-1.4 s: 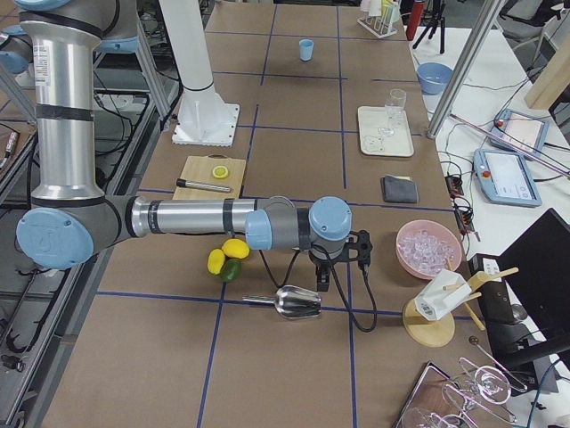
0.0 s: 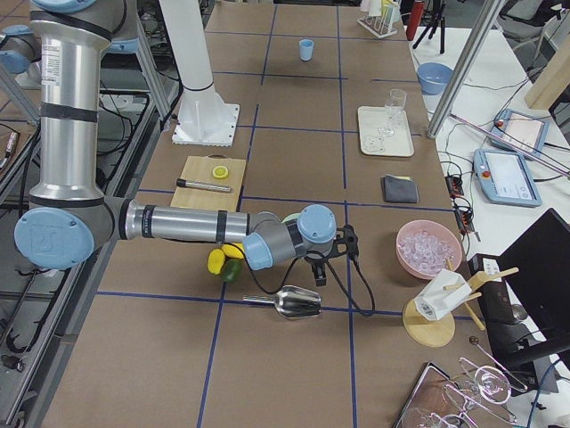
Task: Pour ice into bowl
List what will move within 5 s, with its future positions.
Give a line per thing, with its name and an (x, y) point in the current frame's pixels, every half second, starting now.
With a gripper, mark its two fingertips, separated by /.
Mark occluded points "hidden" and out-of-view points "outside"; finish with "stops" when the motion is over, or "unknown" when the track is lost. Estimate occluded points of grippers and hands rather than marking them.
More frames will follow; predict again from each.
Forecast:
light green bowl: (298, 227) (300, 230) (302, 232) (304, 234) (308, 186) (312, 137) (310, 112) (309, 102) (309, 106) stops
robot's left gripper: outside outside outside outside outside outside outside outside outside outside/(326, 4) (327, 15)/(320, 21)
robot's right gripper: (314, 249)/(319, 278) (308, 230)/(310, 255) (304, 234)/(306, 258) (304, 243)/(305, 254) (311, 215)/(311, 216) (305, 146)/(305, 146) (299, 110)/(299, 111) (305, 115)/(304, 116) (303, 118)/(303, 119) (308, 103)/(303, 117) (311, 109)/(303, 128)

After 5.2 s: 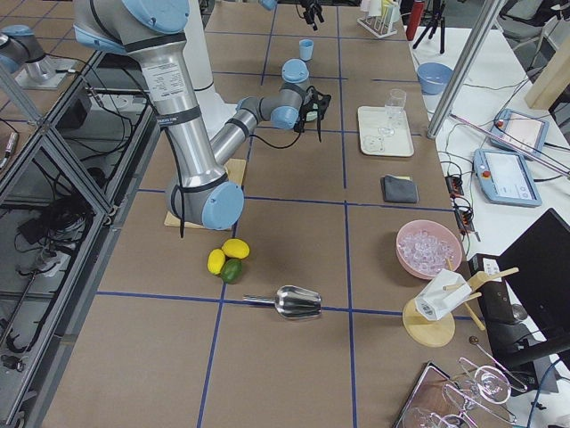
robot's left gripper: (322, 22)/(316, 29) (313, 21)/(308, 28) (308, 21)/(307, 29) (303, 27)/(301, 34) (299, 35)/(297, 43) (300, 39)/(298, 48) (300, 43)/(298, 52) (305, 40)/(304, 49) (309, 41)/(308, 50) stops

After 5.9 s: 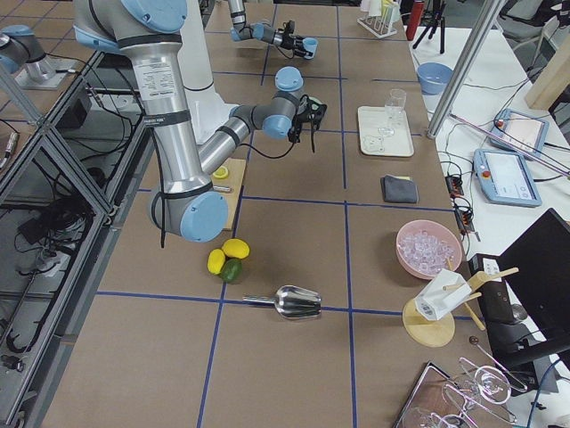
light blue cup: (309, 48) (317, 55) (318, 61) (319, 66) (318, 71) (316, 76) (315, 81) stops
robot's left gripper: (313, 46)/(313, 53) (323, 53)/(320, 62) (328, 60)/(323, 71) (329, 62)/(323, 76) (324, 72)/(317, 86) (324, 76)/(318, 87) (324, 77)/(319, 84) (321, 78)/(318, 82) (320, 77)/(317, 81) (321, 70)/(317, 80) (321, 70)/(316, 84)
robot's right gripper: (307, 122)/(298, 141) (307, 125)/(298, 145) (305, 136)/(295, 154) (305, 143)/(294, 162) (305, 145)/(294, 164) (304, 145)/(293, 164) (303, 146)/(292, 165) (303, 147)/(291, 166) (304, 148)/(292, 167) stops

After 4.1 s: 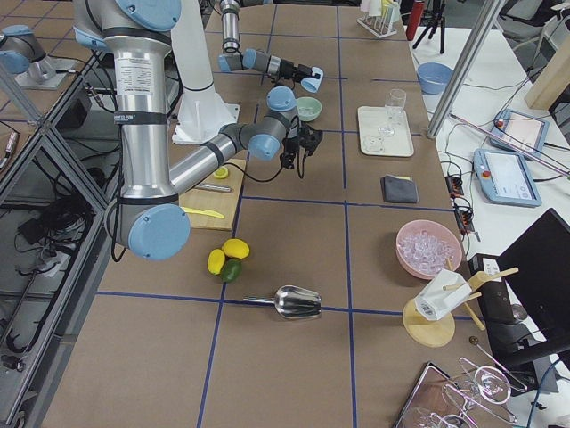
light blue cup: (312, 80) (311, 80) (311, 79) (310, 73) (309, 62) (308, 51) stops
robot's left gripper: (320, 76)/(317, 81) (321, 69)/(317, 80) (320, 71)/(315, 85) (317, 76)/(313, 89) (314, 62)/(312, 72) (313, 47)/(313, 55) (313, 41)/(314, 49) (313, 41)/(314, 49) (313, 43)/(313, 50) stops
robot's right gripper: (304, 148)/(292, 167) (306, 149)/(294, 168) (308, 149)/(296, 168) (308, 148)/(297, 167) (310, 147)/(298, 166) (311, 146)/(299, 165) (311, 141)/(299, 161) stops

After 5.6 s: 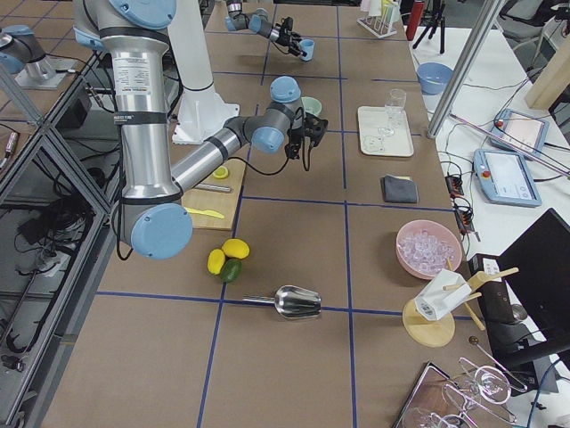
light green bowl: (309, 109) (309, 109) (309, 109) (309, 109) (309, 109) (309, 109) (309, 109) (309, 109) (308, 117) (307, 129) (305, 146)
robot's left gripper: (307, 43)/(307, 54) (300, 48)/(296, 59) (294, 48)/(287, 59) (296, 40)/(286, 50) (306, 22)/(294, 32) (316, 6)/(305, 17) outside/(322, 8) stops
robot's right gripper: (309, 137)/(298, 157) (308, 136)/(297, 156) (310, 133)/(298, 153) (309, 122)/(299, 142) (301, 107)/(292, 126) (302, 99)/(293, 117) (310, 105)/(302, 121) (308, 111)/(301, 125) (303, 114)/(302, 116) (300, 118)/(299, 118) (298, 161)/(297, 162)

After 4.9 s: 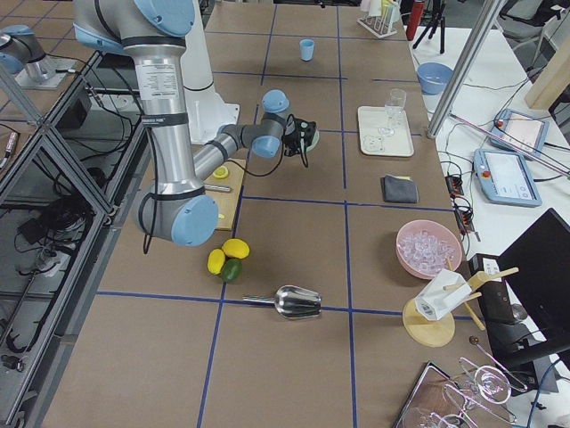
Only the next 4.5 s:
light green bowl: (305, 139) (302, 198) (307, 209) (311, 212) (308, 213) (308, 213) (308, 213) (308, 213) hidden hidden
robot's right gripper: (298, 154)/(298, 155) (297, 220)/(296, 221) (303, 234)/(303, 235) (306, 233)/(306, 234) (304, 231)/(304, 232) (304, 229)/(303, 234) (306, 219)/(303, 239) (314, 226)/(306, 253) (316, 245)/(314, 274) (313, 263)/(316, 293)

